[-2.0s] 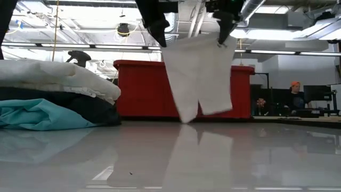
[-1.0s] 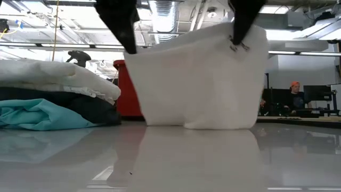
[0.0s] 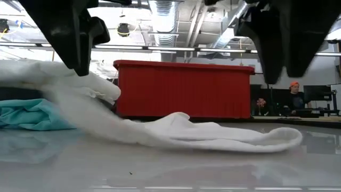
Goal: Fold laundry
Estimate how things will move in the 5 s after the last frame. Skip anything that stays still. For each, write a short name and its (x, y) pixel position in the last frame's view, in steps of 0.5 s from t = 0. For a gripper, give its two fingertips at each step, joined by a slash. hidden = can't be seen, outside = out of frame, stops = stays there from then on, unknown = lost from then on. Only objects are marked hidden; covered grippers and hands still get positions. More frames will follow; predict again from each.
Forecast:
white shorts: (170, 130) (160, 138) (160, 138) (160, 138) (166, 135) (178, 135) (190, 135) (201, 125) (211, 117) (223, 116) (225, 111)
robot's left gripper: (82, 74)/(74, 68) (115, 66)/(114, 57) (144, 46)/(148, 33) (154, 44)/(160, 29) (152, 63)/(158, 54) (156, 99)/(165, 92) (163, 97)/(172, 90) (166, 107)/(176, 100) (167, 126)/(179, 121) (173, 138)/(186, 132) (174, 136)/(187, 130)
robot's right gripper: (296, 76)/(272, 82) (218, 49)/(216, 50) (222, 87)/(230, 92) (213, 122)/(222, 122) (222, 130)/(225, 130) (245, 127)/(245, 127) (259, 113)/(259, 113) (238, 82)/(238, 82) (218, 63)/(219, 63) (228, 58)/(228, 59) (240, 52)/(240, 53)

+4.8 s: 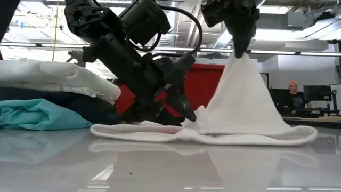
white shorts: (224, 115) (226, 104) (234, 104) (233, 107) (221, 109) (214, 110) (222, 110) (213, 106) (196, 100) (188, 109) (183, 114)
robot's left gripper: (174, 135)/(187, 130) (175, 137)/(188, 131) (187, 130)/(201, 121) (200, 117)/(215, 104) (119, 92)/(124, 86) (137, 121)/(140, 119) (176, 142)/(176, 142) (193, 100)/(193, 100) (140, 80)/(140, 80) (132, 84)/(132, 84) (109, 59)/(109, 59)
robot's right gripper: (241, 58)/(241, 58) (216, 32)/(216, 32) (200, 47)/(201, 47) (193, 53)/(193, 53) (194, 51)/(194, 51) (199, 52)/(199, 53) (205, 49)/(205, 50) (202, 49)/(202, 50) (178, 35)/(178, 36) (155, 60)/(155, 61) (135, 64)/(136, 66)

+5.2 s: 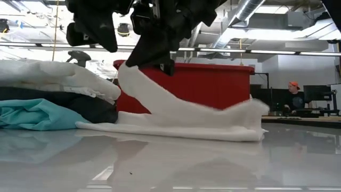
white shorts: (181, 116) (184, 126) (184, 126) (187, 125) (201, 122) (216, 119) stops
robot's left gripper: (116, 51)/(116, 51) (118, 51)/(118, 51) (123, 71)/(123, 71) (127, 70)/(127, 70) (129, 69)/(129, 69) (142, 65)/(142, 65) (100, 43)/(100, 43) (127, 91)/(127, 91) (139, 125)/(139, 125) (148, 124)/(148, 124) (147, 124)/(147, 124)
robot's right gripper: (128, 63)/(129, 66) (142, 59)/(147, 77) (265, 90)/(248, 92) (267, 128)/(254, 124) (263, 125)/(263, 125) (255, 81)/(254, 82) (240, 78)/(240, 78) (235, 78)/(235, 79) (237, 77)/(236, 78) (232, 74)/(232, 75) (232, 73)/(232, 74)

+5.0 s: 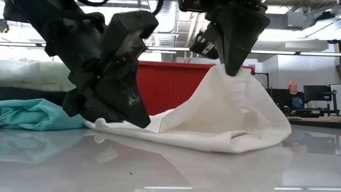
white shorts: (214, 117) (213, 116) (214, 114) (218, 105) (220, 114) (228, 133) (233, 134) (234, 135) (234, 135) (234, 136) (221, 134)
robot's left gripper: (147, 124)/(147, 124) (146, 132)/(146, 132) (153, 139)/(153, 139) (162, 135)/(162, 135) (162, 134)/(162, 134) (160, 130)/(160, 130) (140, 53)/(140, 53) (138, 90)/(138, 90) (150, 121)/(150, 121) (150, 123)/(150, 123) (152, 120)/(152, 120)
robot's right gripper: (232, 73)/(232, 74) (234, 76)/(233, 76) (229, 74)/(229, 75) (215, 28)/(214, 30) (214, 22)/(195, 42) (225, 59)/(205, 79) (185, 81)/(174, 88) (162, 111)/(154, 112) (158, 117)/(151, 117) (157, 126)/(152, 126) (157, 118)/(154, 119)

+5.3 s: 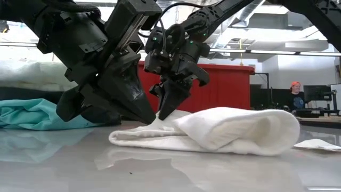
white shorts: (213, 132) (213, 132) (213, 133) (213, 133) (213, 133) (213, 133) (213, 133) (214, 133) (213, 133) (208, 131) (191, 129)
robot's right gripper: (160, 118)/(158, 118) (161, 117)/(156, 118) (162, 118)/(158, 119) (160, 120)/(160, 120) (160, 117)/(158, 118) (155, 102)/(147, 106) (155, 111)/(147, 113) (160, 120)/(155, 122) (159, 122)/(157, 122) (157, 113)/(157, 113) (165, 112)/(165, 112)

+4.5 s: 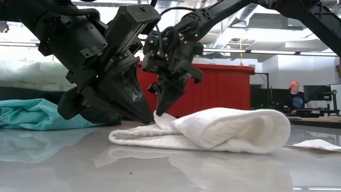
white shorts: (208, 131) (191, 129) (180, 122) (176, 121) (177, 119) (181, 116) (181, 115) (181, 116) (185, 121) (195, 125) (205, 127)
robot's left gripper: (151, 120)/(151, 120) (151, 118)/(151, 118) (152, 118)/(152, 118) (151, 118)/(151, 118) (146, 123)/(146, 123) (159, 141)/(159, 141) (162, 142)/(162, 142) (169, 145)/(169, 145) (173, 143)/(173, 143) (178, 138)/(178, 138) (239, 90)/(239, 90)
robot's right gripper: (157, 113)/(157, 113) (165, 112)/(165, 112) (163, 93)/(163, 93) (166, 96)/(166, 96) (165, 87)/(165, 87) (165, 77)/(165, 77) (155, 68)/(155, 69) (149, 67)/(148, 67) (138, 63)/(136, 65) (167, 56)/(161, 65) (226, 6)/(219, 20)

